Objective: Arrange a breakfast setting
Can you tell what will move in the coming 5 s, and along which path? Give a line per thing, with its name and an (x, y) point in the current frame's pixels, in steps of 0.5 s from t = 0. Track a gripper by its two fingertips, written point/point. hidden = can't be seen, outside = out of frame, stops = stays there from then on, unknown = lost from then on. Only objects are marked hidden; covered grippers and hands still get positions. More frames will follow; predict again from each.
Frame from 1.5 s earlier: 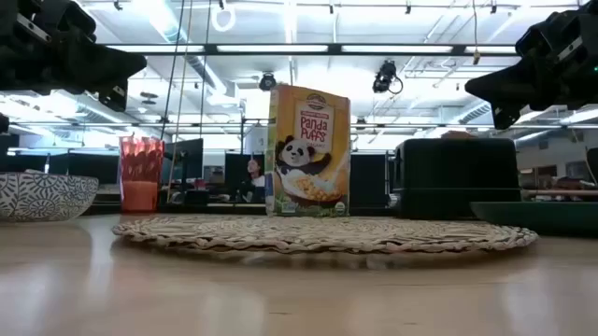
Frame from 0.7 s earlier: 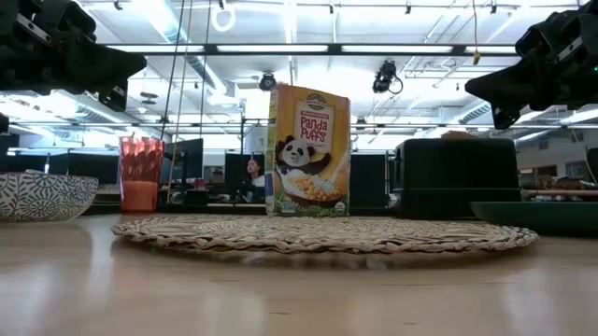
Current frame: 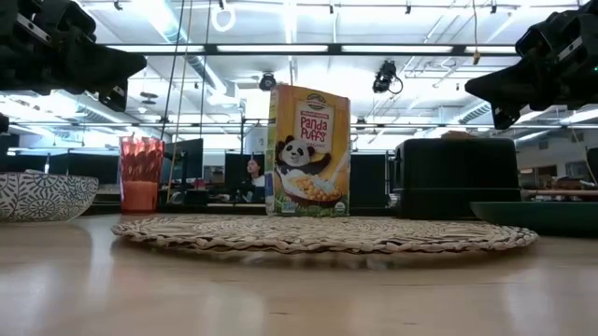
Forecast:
dark green plate: (561, 218) (561, 218) (561, 218) (561, 218) (561, 218) (561, 218) (561, 218) (561, 218) (561, 218) (555, 189) (476, 180)
robot's left gripper: (145, 64)/(145, 64) (145, 64)/(145, 64) (145, 64)/(145, 64) (145, 64)/(145, 64) (145, 64)/(145, 64) (145, 64)/(145, 64) (145, 64)/(145, 64) (145, 58)/(145, 58) (143, 52)/(143, 52) (115, 33)/(114, 33) (113, 43)/(113, 42)
robot's right gripper: (465, 88)/(464, 89) (465, 88)/(464, 89) (464, 87)/(463, 88) (464, 44)/(463, 45) (450, 56)/(449, 58) (464, 98)/(463, 100) (449, 93)/(449, 97) (553, 161)/(554, 161) (545, 212)/(549, 204) (568, 217)/(569, 217) (490, 131)/(490, 131)

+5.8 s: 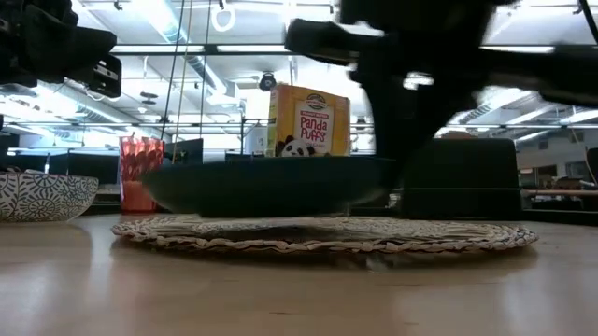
dark green plate: (269, 187) (199, 184) (184, 189) (183, 197) (182, 205) stops
slice of toast: (458, 155) (458, 155) (458, 155) (458, 155) (458, 155) (458, 155) (458, 155) (458, 155) (448, 118) (417, 75) (346, 37)
robot's left gripper: (114, 42)/(114, 41) (114, 41)/(113, 41) (113, 45)/(113, 45) (114, 38)/(113, 38) (114, 36)/(113, 35) (114, 31)/(114, 31) (114, 30)/(113, 30) (114, 30)/(114, 30) (114, 30)/(114, 30) (114, 21)/(113, 21) (113, 18)/(113, 18)
robot's right gripper: (383, 188)/(382, 188) (320, 200)/(318, 199) (343, 190)/(316, 176) (346, 58)/(345, 59) (440, 90)/(443, 90) (456, 122)/(453, 120) (456, 136)/(455, 136) (456, 145)/(456, 145) (459, 112)/(459, 112) (428, 55)/(428, 55) (364, 6)/(364, 6)

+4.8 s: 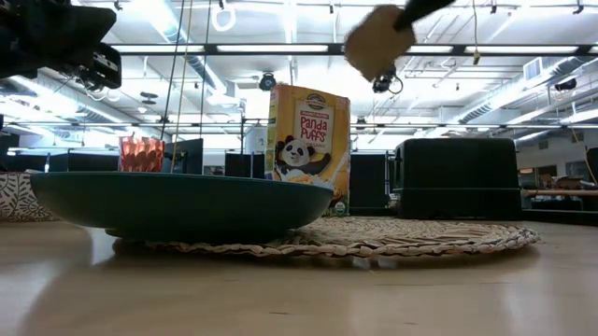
slice of toast: (379, 43) (295, 27) (268, 72) (241, 118) (214, 163) hidden hidden hidden hidden hidden hidden
patterned ceramic bowl: (36, 197) (36, 197) (36, 197) (36, 197) (36, 197) (36, 197) (36, 197) (36, 197) (36, 197) (58, 184) (115, 152)
robot's left gripper: (113, 18)/(113, 18) (113, 18)/(113, 18) outside outside outside (102, 61)/(95, 48) (77, 116)/(75, 108) (59, 164)/(61, 162) (55, 188)/(60, 188) (50, 202)/(50, 202) (111, 149)/(109, 149)
robot's right gripper: (393, 27)/(393, 27) (322, 9)/(322, 9) (247, 69)/(246, 68) (229, 150)/(227, 146) (239, 174)/(228, 156) (267, 161)/(247, 137) (297, 55)/(285, 55) (303, 73)/(294, 68) (306, 79)/(297, 73) (341, 72)/(325, 69) (394, 119)/(379, 111)

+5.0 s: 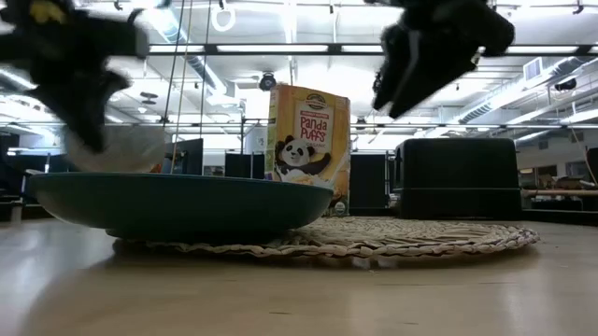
patterned ceramic bowl: (115, 152) (229, 133) (303, 132) (317, 160) (330, 188) (334, 195) stops
robot's left gripper: (111, 149)/(109, 149) (240, 111)/(239, 111) (315, 139)/(314, 139) (320, 190)/(318, 191) (316, 190)/(309, 193) (306, 110)/(295, 106) (297, 61)/(304, 52) (270, 92)/(280, 86) (273, 73)/(280, 63) (273, 91)/(280, 83) (273, 82)/(281, 74)
robot's right gripper: (394, 119)/(379, 111) (452, 143)/(436, 131) (501, 186)/(482, 178) (536, 185)/(514, 180) (527, 182)/(507, 178) (485, 143)/(470, 142) (456, 123)/(446, 125) (478, 117)/(460, 122) (497, 115)/(472, 122) stops

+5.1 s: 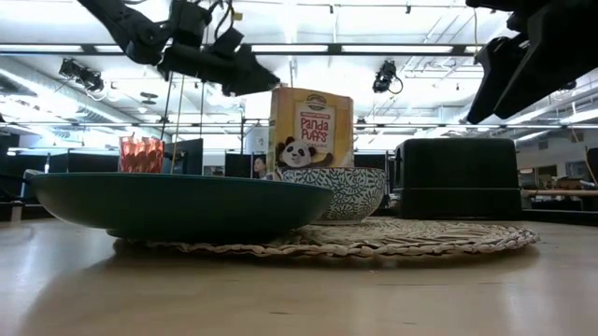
Panda Puffs cereal box: (310, 153) (315, 153) (315, 153) (314, 153) (314, 153) (314, 151) (312, 110) (307, 25) (297, 0) (313, 0) (333, 0)
robot's left gripper: (270, 87)/(279, 80) (277, 98)/(285, 89) (273, 99)/(281, 89) (280, 122)/(289, 115) (295, 138)/(301, 132) (297, 148)/(304, 146) (303, 123)/(303, 123) (285, 9)/(285, 8) outside outside outside
robot's right gripper: (496, 118)/(471, 124) (490, 121)/(466, 125) (492, 121)/(468, 126) (485, 122)/(463, 129) (461, 76)/(437, 90) (442, 28)/(427, 44) (436, 46)/(426, 59) (376, 58)/(387, 73) outside/(359, 6) outside outside

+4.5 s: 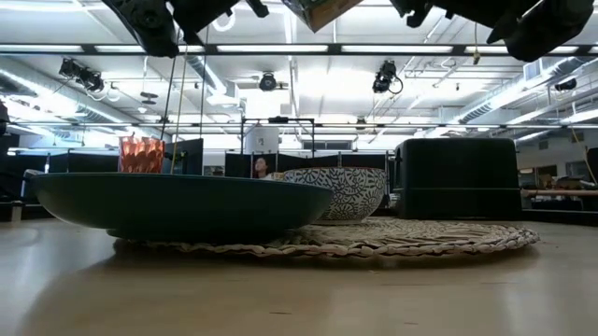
Panda Puffs cereal box: (313, 0) (333, 0) (353, 0) (390, 0) (432, 0) (453, 26) (447, 55) (439, 74) (434, 87) (428, 85) (421, 81)
robot's left gripper: outside outside outside (285, 2)/outside (308, 76)/(305, 61) (289, 58)/(295, 43) (281, 62)/(287, 46) (277, 69)/(283, 53) (268, 77)/(274, 62) (268, 76)/(274, 59) (273, 69)/(278, 51)
robot's right gripper: outside outside outside outside outside outside/(514, 7) (513, 9)/(485, 28) (507, 31)/(481, 44) (501, 28)/(474, 38) (497, 24)/(469, 32) (494, 28)/(465, 33)

